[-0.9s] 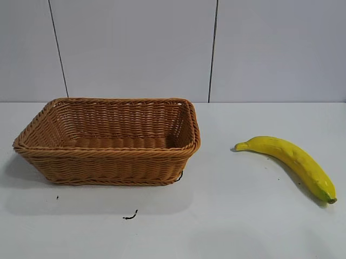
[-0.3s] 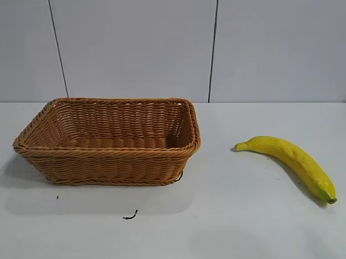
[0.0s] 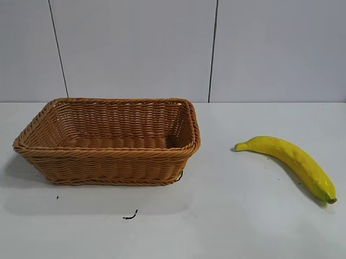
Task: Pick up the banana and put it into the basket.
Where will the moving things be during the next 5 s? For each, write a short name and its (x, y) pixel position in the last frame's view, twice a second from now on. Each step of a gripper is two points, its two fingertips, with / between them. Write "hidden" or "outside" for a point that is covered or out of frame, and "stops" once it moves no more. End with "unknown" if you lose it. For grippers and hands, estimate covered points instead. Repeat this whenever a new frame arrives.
yellow banana: (293, 160) (293, 160) (293, 160) (293, 160) (293, 160) (293, 160) (290, 129) (287, 96) (269, 66) (168, 53) (120, 88)
black robot gripper: outside outside (332, 72)/(345, 73) (312, 104)/(333, 101) (291, 135)/(320, 129) (271, 167)/(308, 158) (272, 137)/(305, 127) (274, 104)/(303, 93) (260, 74)/(284, 64) (165, 64)/(180, 53) (116, 103)/(130, 90)

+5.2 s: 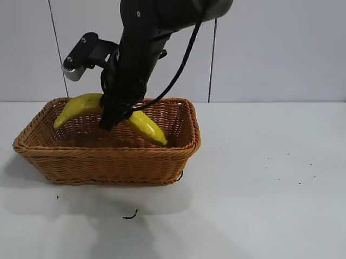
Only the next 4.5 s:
yellow banana: (112, 113) (111, 120) (112, 136) stops
black robot gripper: (107, 130)/(122, 115) (104, 132)/(121, 117) (103, 102)/(143, 77) (175, 89)/(220, 75) (258, 78)/(306, 77) (288, 109)/(341, 108) (290, 144)/(345, 143) outside outside outside

